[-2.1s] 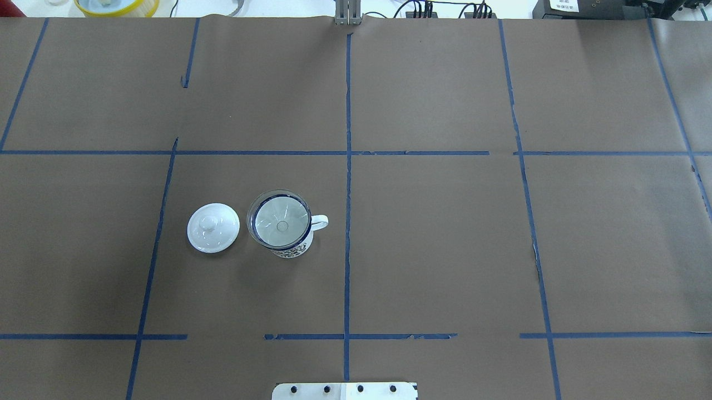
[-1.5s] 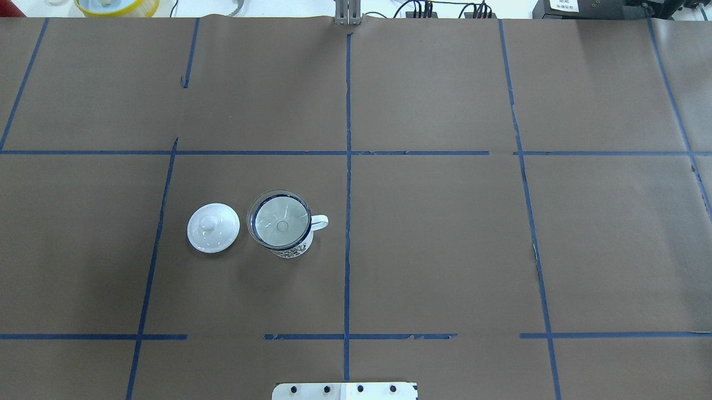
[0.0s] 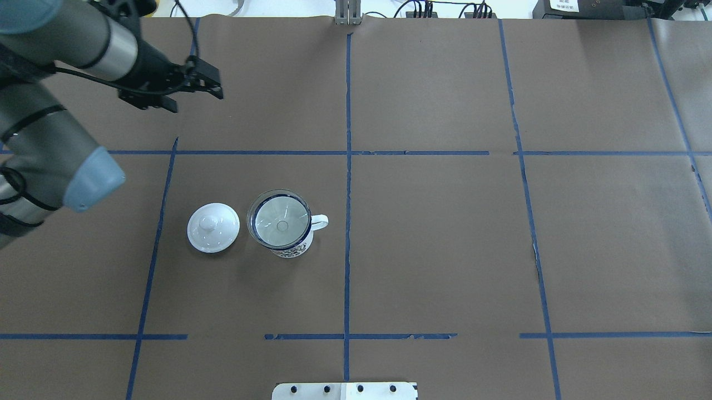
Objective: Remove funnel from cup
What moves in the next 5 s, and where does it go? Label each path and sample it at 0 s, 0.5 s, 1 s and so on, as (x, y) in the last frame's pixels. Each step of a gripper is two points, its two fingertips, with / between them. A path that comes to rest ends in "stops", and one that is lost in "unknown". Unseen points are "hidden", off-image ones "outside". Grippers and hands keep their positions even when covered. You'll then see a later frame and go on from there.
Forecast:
clear glass funnel: (279, 220) (279, 220) (279, 220) (279, 220) (279, 220) (279, 220) (278, 222) (276, 221) (263, 195) (258, 114) (251, 48)
robot's left gripper: (190, 113)/(233, 100) (269, 167)/(315, 152) (282, 201)/(326, 189) (286, 209)/(326, 197) (294, 209)/(321, 202) (295, 213)/(321, 206) (303, 213)/(307, 212) (303, 211)/(304, 211) (290, 146)/(291, 145) (275, 34)/(276, 32) (247, 15)/(247, 13)

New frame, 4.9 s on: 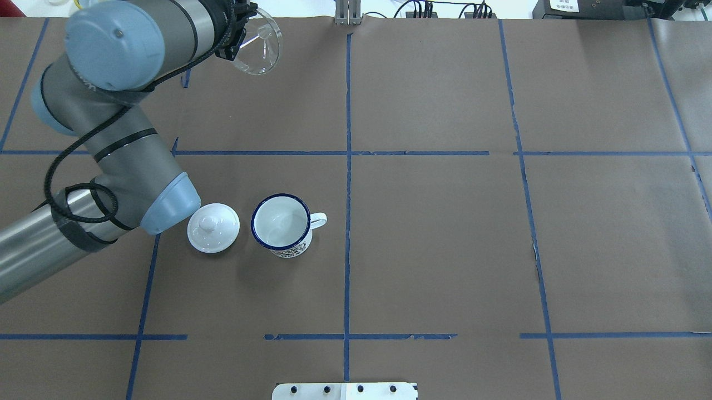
clear glass funnel: (255, 43) (237, 72) (234, 89) (231, 95) stops
robot's left gripper: (252, 10)/(252, 8) (232, 46)/(232, 45) (230, 69)/(230, 68) (230, 71)/(231, 69) (224, 80)/(235, 46) (212, 89)/(243, 63) (189, 107)/(235, 106) (179, 167)/(226, 168) (185, 199)/(229, 191) (190, 219)/(234, 211) (184, 225)/(226, 219)

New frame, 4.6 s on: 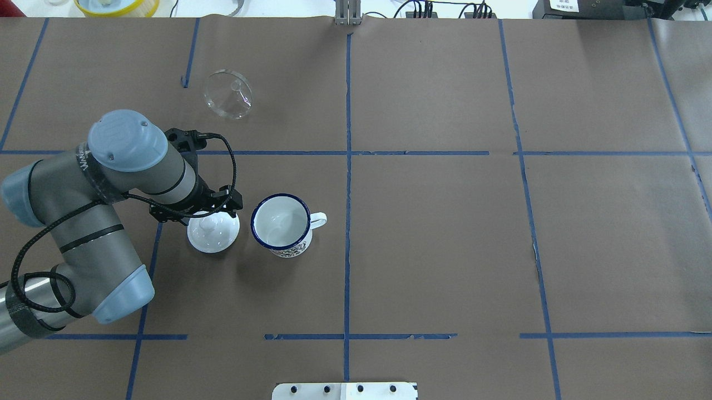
white lid with knob: (212, 228) (212, 228) (212, 228) (212, 228) (214, 227) (227, 220) (241, 213) (269, 203) (274, 211) (279, 223) (279, 222)
robot's left gripper: (190, 221)/(233, 214) (183, 226)/(226, 219) (192, 227)/(223, 222) (197, 227)/(222, 224) (203, 227)/(218, 225) (203, 223)/(220, 220) (237, 207)/(256, 202) (262, 203)/(280, 197) (269, 215)/(286, 210) (271, 221)/(288, 216) (270, 221)/(287, 216)

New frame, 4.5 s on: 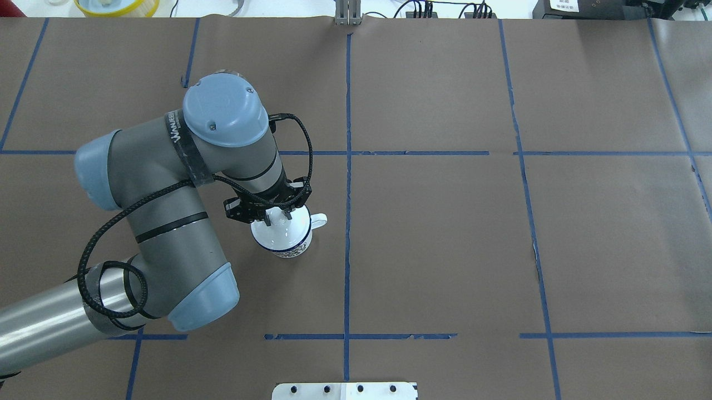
robot's left gripper: (271, 221)/(288, 216) (270, 221)/(287, 216) (268, 217)/(285, 212) (248, 216)/(294, 203) (190, 165)/(241, 160) (21, 96)/(74, 101) outside outside outside outside outside

